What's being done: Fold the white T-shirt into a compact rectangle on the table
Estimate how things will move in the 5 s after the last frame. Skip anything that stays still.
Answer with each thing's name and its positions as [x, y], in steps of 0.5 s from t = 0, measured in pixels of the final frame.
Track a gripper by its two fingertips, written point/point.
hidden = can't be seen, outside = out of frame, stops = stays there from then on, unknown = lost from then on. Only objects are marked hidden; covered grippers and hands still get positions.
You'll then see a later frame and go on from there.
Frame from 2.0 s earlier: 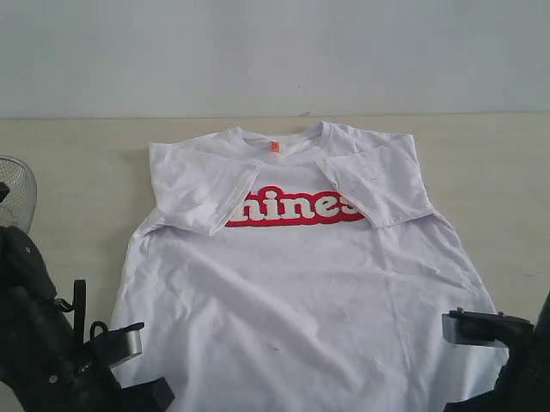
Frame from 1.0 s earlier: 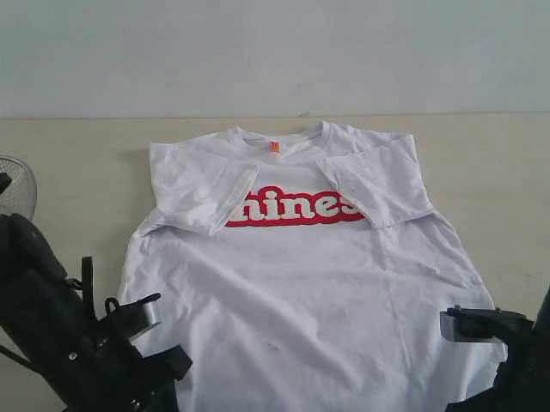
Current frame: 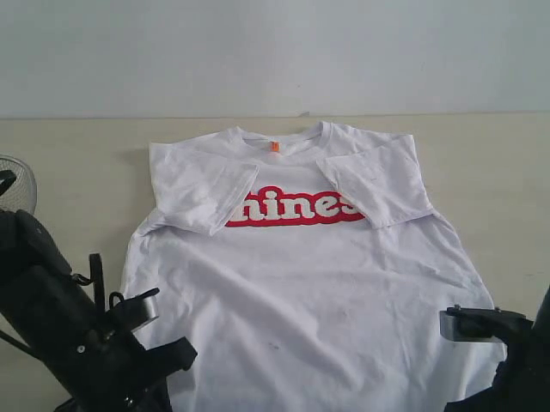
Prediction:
white T-shirt: [298, 283] [296, 281] [294, 278] [289, 288] [283, 298] [278, 306] [274, 310] [269, 314] [267, 314] [263, 307] [262, 300]
robot's left gripper: outside outside [161, 381]/[165, 381] [146, 366]/[149, 366] [116, 372]/[120, 373] [81, 410]/outside outside outside [54, 410]/outside [93, 312]/[97, 312] [123, 255]/[127, 255]
robot's right gripper: outside outside [425, 393]/[426, 393] [435, 361]/[436, 360] [476, 392]/[476, 392] outside outside outside outside [483, 346]/[484, 346] [446, 284]/[446, 284]

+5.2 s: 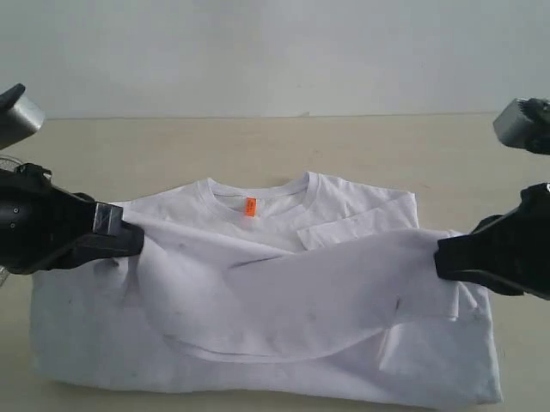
robot's left gripper: [135, 244]/[139, 244] [137, 249]/[141, 249] [136, 256]/[140, 256] [142, 228]/[154, 229] [150, 224]/[171, 227] [168, 280]/[171, 281] [160, 308]/[163, 308] [160, 308]/[163, 308] [111, 283]/[130, 287] [123, 289]/[147, 294] [142, 259]/[145, 259]
robot's right gripper: [440, 266]/[441, 266] [428, 234]/[428, 234] [424, 241]/[425, 241] [400, 245]/[446, 245] [407, 255]/[434, 256] [406, 294]/[435, 294] [420, 292]/[421, 292] [411, 242]/[411, 242] [403, 224]/[403, 224] [403, 224]/[403, 224] [408, 211]/[408, 211]

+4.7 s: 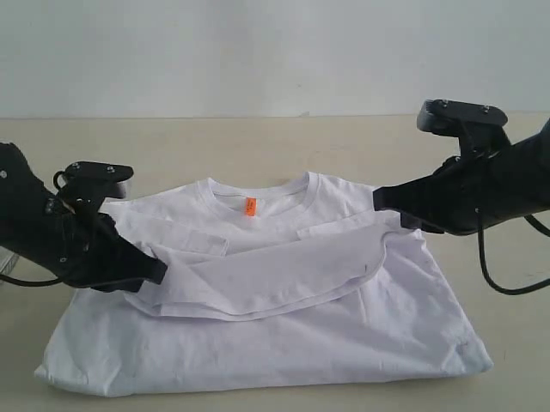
robot's left gripper: [134, 285]/[138, 286] [148, 237]/[151, 238] [134, 205]/[137, 206] [125, 197]/[138, 199] [107, 188]/[144, 192] [103, 141]/[113, 141] [126, 241]/[130, 241] [122, 285]/[126, 284] [121, 281]/[125, 281] stops
robot's right gripper: [404, 222]/[404, 222] [410, 205]/[410, 205] [415, 198]/[416, 198] [411, 195]/[411, 195] [407, 202]/[407, 202] [435, 177]/[435, 177] [436, 257]/[437, 257] [403, 307]/[403, 307] [369, 260]/[369, 260] [385, 216]/[385, 216] [434, 210]/[434, 210]

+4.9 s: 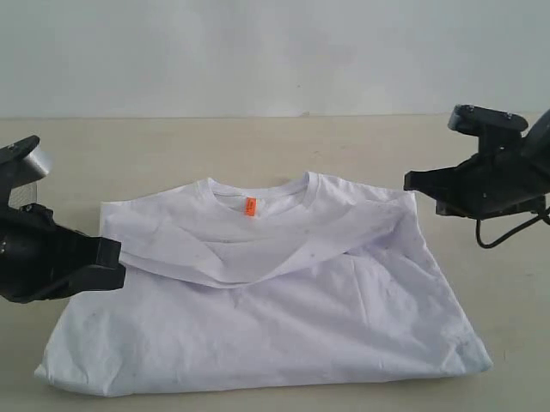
robot's left gripper: [120, 278]/[124, 277] [119, 276]/[123, 276] [119, 275]/[123, 275] [118, 272]/[121, 272] [117, 271]/[121, 271] [115, 266]/[119, 266] [115, 266]/[119, 265] [115, 264]/[119, 264] [115, 264]/[119, 264] [108, 251]/[112, 250] [106, 252]/[110, 252]
robot's right gripper: [437, 209]/[437, 209] [382, 178]/[409, 175] [357, 210]/[382, 201] [372, 210]/[372, 210] [379, 189]/[379, 189] [360, 208]/[389, 197] [364, 217]/[378, 211] [374, 203]/[374, 203] [395, 191]/[395, 191] [404, 196]/[404, 196] [395, 178]/[422, 177]

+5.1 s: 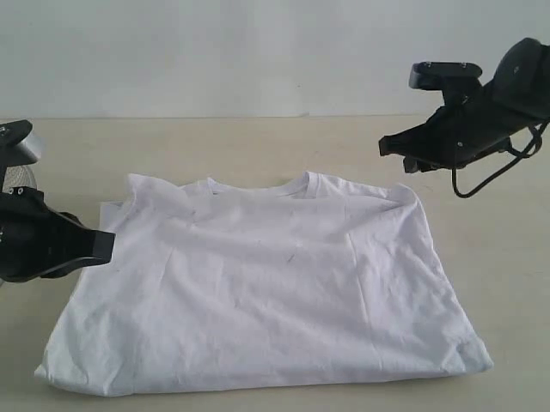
robot's right gripper: [404, 168]/[416, 167] [389, 183]/[389, 183] [367, 211]/[367, 211] [374, 192]/[374, 192] [400, 164]/[400, 164] [406, 192]/[407, 192] [418, 208]/[418, 208] [430, 168]/[430, 168] [457, 227]/[458, 228] [449, 251]/[449, 251] [446, 253]/[450, 254]

